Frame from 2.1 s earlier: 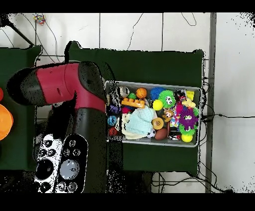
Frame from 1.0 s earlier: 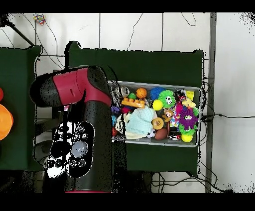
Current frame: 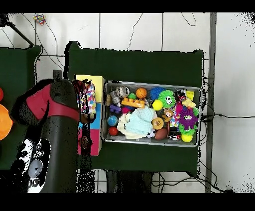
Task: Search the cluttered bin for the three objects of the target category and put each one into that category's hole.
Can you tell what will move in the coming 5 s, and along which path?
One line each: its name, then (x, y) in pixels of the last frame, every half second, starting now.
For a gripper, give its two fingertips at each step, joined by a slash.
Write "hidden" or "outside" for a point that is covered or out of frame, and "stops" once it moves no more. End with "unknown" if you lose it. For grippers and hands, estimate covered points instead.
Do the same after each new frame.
gripper: (81, 81)/(89, 80) (89, 83)/(97, 83) (96, 84)/(104, 85) (93, 88)/(101, 88) (96, 92)/(103, 91) (96, 88)/(103, 87) (96, 88)/(103, 87) (93, 86)/(100, 86) (94, 84)/(103, 85) (92, 77)/(101, 78) (98, 79)/(107, 80)

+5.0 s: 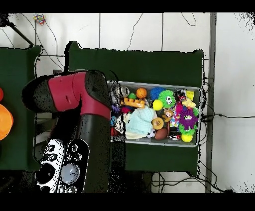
gripper: (98, 79)/(107, 80) (101, 81)/(110, 81) (89, 80)/(99, 81) (73, 90)/(83, 91) (74, 94)/(84, 95) (81, 94)/(91, 95) (81, 93)/(91, 94) (75, 95)/(84, 96) (75, 97)/(84, 98) (81, 97)/(90, 98) (70, 108)/(80, 109)

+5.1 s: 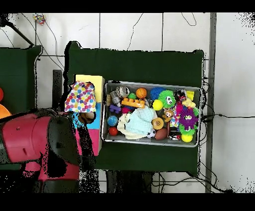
gripper: (65, 110)/(75, 111) (54, 117)/(65, 118) (72, 111)/(82, 113) (90, 106)/(100, 108) (98, 89)/(108, 92) (111, 86)/(121, 90) (128, 90)/(138, 94) (126, 92)/(136, 96) (125, 89)/(135, 93) (125, 89)/(134, 92) (124, 91)/(133, 94)

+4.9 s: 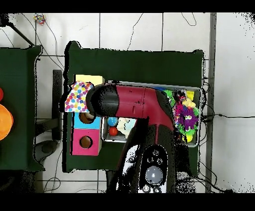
gripper: (124, 91)/(133, 94) (122, 90)/(131, 93) (125, 87)/(134, 91) (130, 84)/(139, 88) (131, 84)/(139, 87) (130, 81)/(138, 85) (133, 82)/(141, 86) (131, 83)/(140, 87) (132, 85)/(141, 89) (138, 81)/(147, 86) (157, 85)/(166, 91)

